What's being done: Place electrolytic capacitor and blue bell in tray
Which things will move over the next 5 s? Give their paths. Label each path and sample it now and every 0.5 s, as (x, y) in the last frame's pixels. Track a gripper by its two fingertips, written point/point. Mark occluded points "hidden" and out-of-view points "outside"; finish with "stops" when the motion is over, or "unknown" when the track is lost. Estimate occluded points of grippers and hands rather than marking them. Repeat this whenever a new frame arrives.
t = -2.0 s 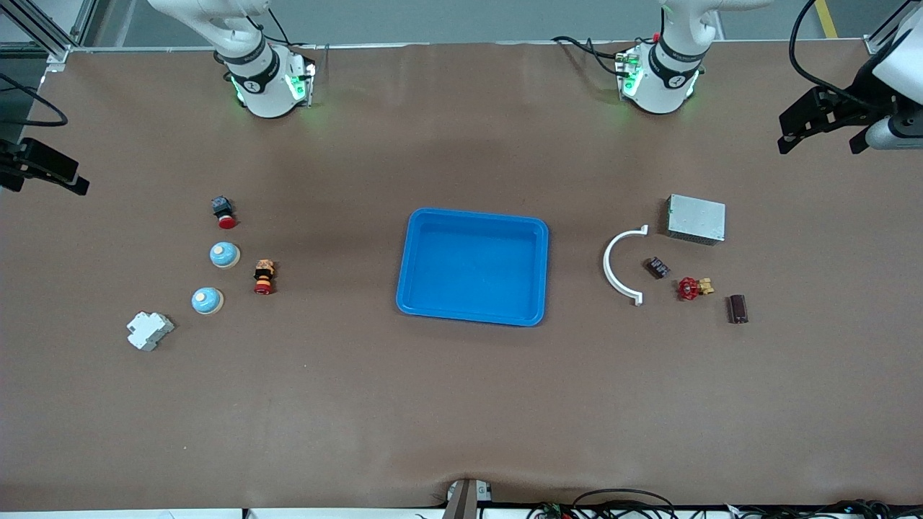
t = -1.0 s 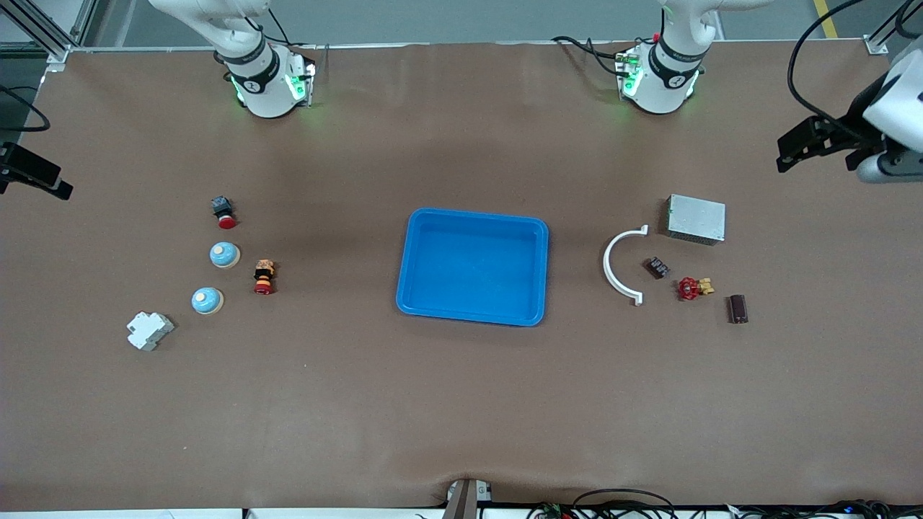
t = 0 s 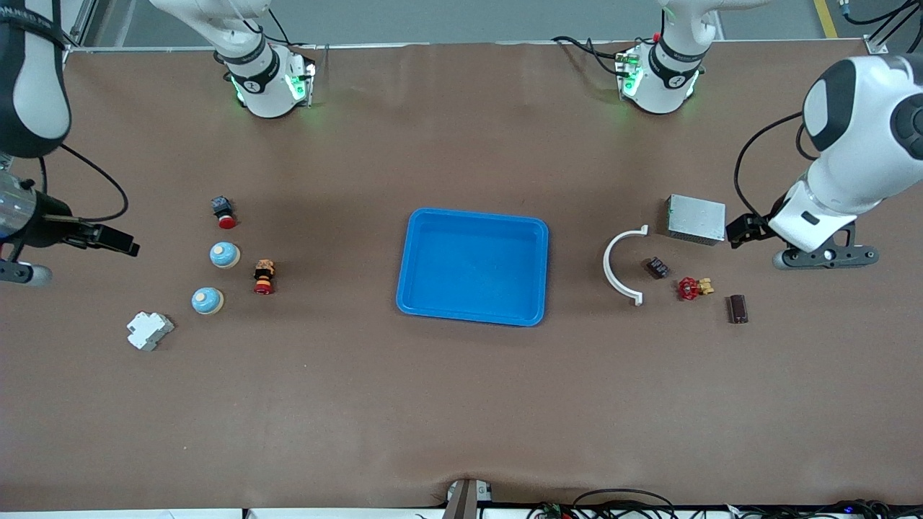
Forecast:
blue bell: (206, 300) (206, 300) (206, 300) (206, 300) (206, 300) (206, 300) (206, 300) (206, 299) (210, 287) (278, 259) (349, 236)
dark cylindrical capacitor: (737, 308) (737, 308) (737, 308) (737, 308) (737, 308) (741, 308) (745, 305) (732, 292) (684, 271) (625, 262) (567, 252)
robot's left gripper: (736, 244)/(786, 242) (733, 274)/(779, 271) (722, 300)/(763, 297) (723, 309)/(759, 306) (733, 309)/(762, 307) (737, 308)/(754, 307) (742, 310)/(757, 309) (732, 290)/(749, 290) (683, 269)/(699, 266) (630, 258)/(645, 253) (571, 247)/(584, 240)
robot's right gripper: (88, 243)/(134, 250) (121, 261)/(162, 269) (158, 277)/(195, 284) (170, 294)/(206, 300) (181, 299)/(215, 306) (183, 298)/(217, 305) (185, 297)/(219, 303) (196, 301)/(219, 305) (179, 287)/(205, 291) (247, 253)/(274, 265) (339, 222)/(363, 238)

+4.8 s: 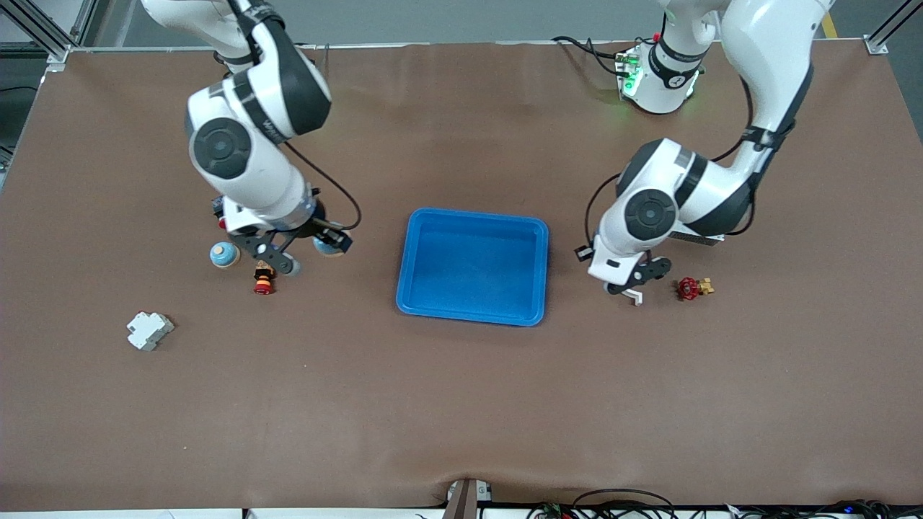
blue bell: (329, 241) (388, 228) (423, 239) (430, 242) (437, 245) (441, 242) stops
dark cylindrical capacitor: (587, 255) (528, 245) (512, 249) (512, 252) (512, 254) (505, 265) (513, 253) stops
robot's left gripper: (593, 251)/(607, 244) (531, 239)/(542, 230) (514, 244)/(523, 235) (512, 247)/(522, 236) (520, 274)/(543, 246) (592, 286)/(619, 258) (634, 281)/(663, 255) (653, 280)/(681, 257) (656, 276)/(683, 255) (654, 272)/(668, 261) (642, 277)/(653, 270)
robot's right gripper: (316, 232)/(341, 246) (378, 218)/(400, 234) (412, 228)/(431, 245) (421, 233)/(439, 249) (426, 235)/(444, 251) (432, 233)/(449, 249) (436, 231)/(452, 247) (429, 229)/(453, 253) (415, 228)/(442, 252) (320, 246)/(360, 263) (218, 259)/(263, 266)

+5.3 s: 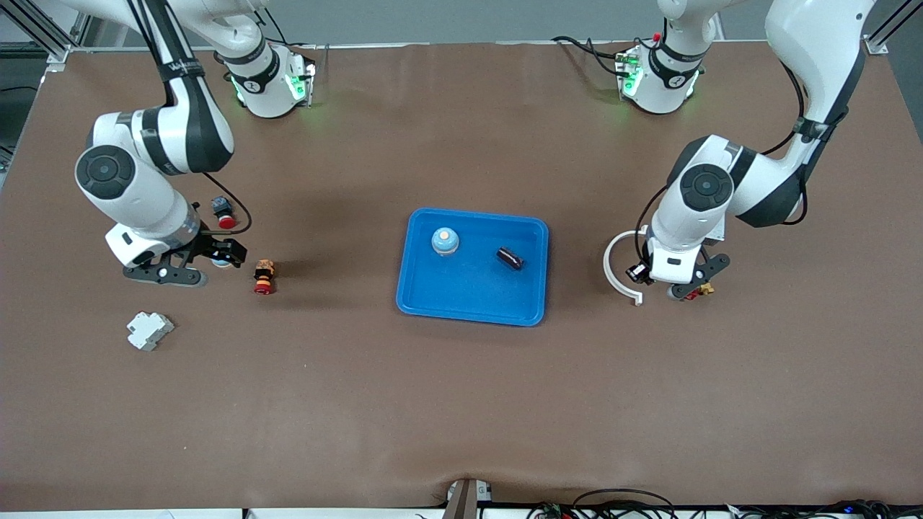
blue bell: (224, 255) (224, 255) (224, 255) (224, 255) (224, 255) (224, 255) (249, 253) (290, 249) (334, 245) (397, 262) (428, 276)
small black capacitor: (639, 272) (586, 275) (536, 279) (514, 284) (513, 290) (518, 293) stops
robot's left gripper: (640, 279)/(651, 271) (587, 281)/(598, 272) (531, 282)/(539, 271) (511, 284)/(518, 273) (512, 292)/(518, 281) (515, 301)/(525, 282) (520, 323)/(542, 292) (559, 334)/(595, 308) (643, 322)/(689, 300) (711, 301)/(762, 283) (744, 287)/(799, 272)
robot's right gripper: (192, 259)/(235, 263) (183, 255)/(223, 257) (190, 249)/(226, 252) (196, 249)/(231, 253) (202, 252)/(236, 255) (209, 254)/(233, 256) (217, 255)/(241, 258) (261, 241)/(286, 249) (324, 236)/(347, 249) (392, 250)/(412, 267) (423, 266)/(441, 283)

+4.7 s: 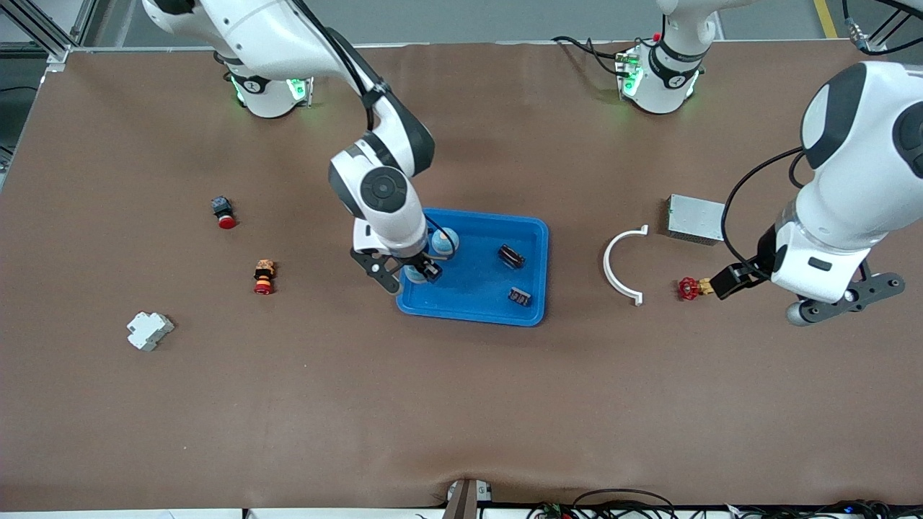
robot's left gripper: (722, 293)/(774, 275) (755, 281)/(812, 268) (776, 249)/(836, 241) (792, 196)/(854, 191) (796, 168)/(858, 163) (800, 165)/(861, 158) (784, 164)/(845, 160) (759, 160)/(822, 160) stops
robot's right gripper: (410, 259)/(428, 276) (425, 268)/(442, 285) (426, 270)/(444, 287) (426, 272)/(443, 289) (427, 274)/(444, 291) (421, 273)/(446, 298) (423, 275)/(449, 299) (420, 274)/(447, 298) (395, 253)/(427, 276) (250, 283)/(298, 297) (160, 302)/(213, 306)

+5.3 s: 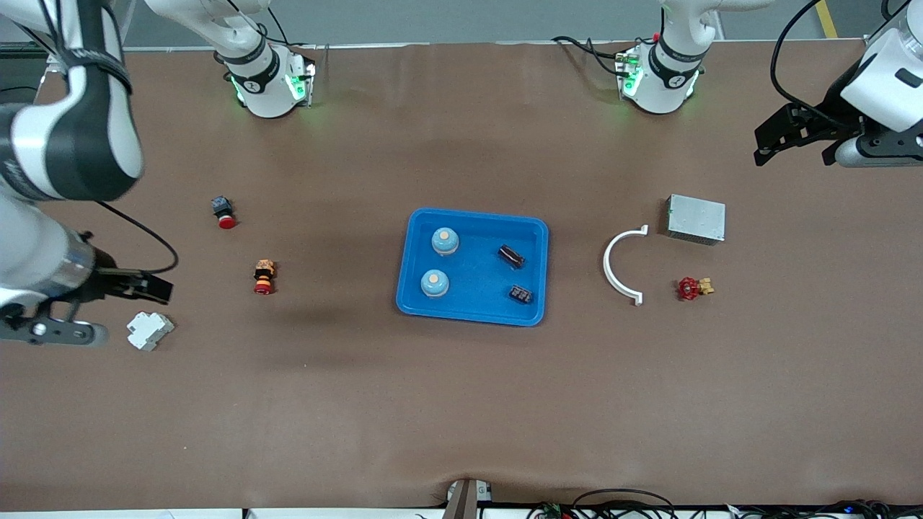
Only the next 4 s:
robot's right gripper: (106, 293)/(164, 298) (41, 263)/(103, 268) (8, 233)/(70, 235) outside/(63, 206) (8, 184)/(69, 185) (5, 168)/(67, 170) (8, 164)/(69, 166) (16, 165)/(74, 166) unknown

